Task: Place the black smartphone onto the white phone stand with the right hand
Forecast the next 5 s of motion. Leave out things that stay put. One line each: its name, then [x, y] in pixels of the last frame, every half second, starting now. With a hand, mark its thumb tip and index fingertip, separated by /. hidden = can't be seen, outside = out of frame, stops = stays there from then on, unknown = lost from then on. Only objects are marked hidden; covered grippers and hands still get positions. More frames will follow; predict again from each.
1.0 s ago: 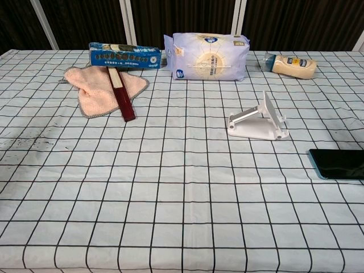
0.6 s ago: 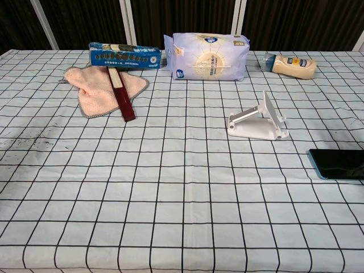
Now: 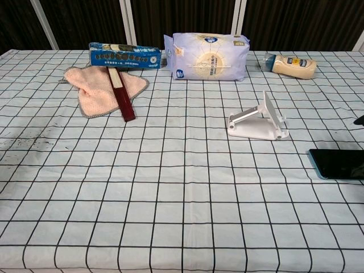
black smartphone: [356, 164] [356, 164] [356, 164] [356, 164] [357, 165] [360, 169] [359, 167] [348, 147] [327, 106] [304, 90] [293, 86]
right robot hand: [363, 165]/[354, 123] [363, 179]/[341, 135] [361, 186]/[333, 143] [355, 187]/[329, 146] [353, 187]/[330, 150] [354, 187]/[333, 153] [353, 185]/[333, 150] [341, 162]/[327, 129] [316, 113]/[316, 85] [294, 92]/[301, 69] [284, 89]/[292, 65]

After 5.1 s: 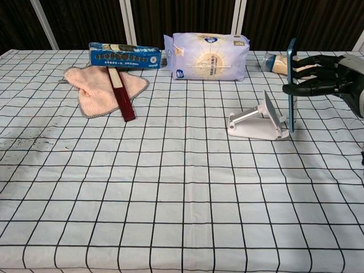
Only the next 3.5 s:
black smartphone: [292, 86] [285, 88] [283, 90] [282, 91] [280, 90] [279, 94] [274, 98] [267, 100]
right robot hand: [283, 89]/[291, 65] [277, 92]/[285, 66] [275, 95]/[282, 69] [274, 95]/[282, 70] [272, 94]/[280, 70] [271, 99]/[278, 74] [268, 104]/[274, 76] [265, 108]/[271, 76]

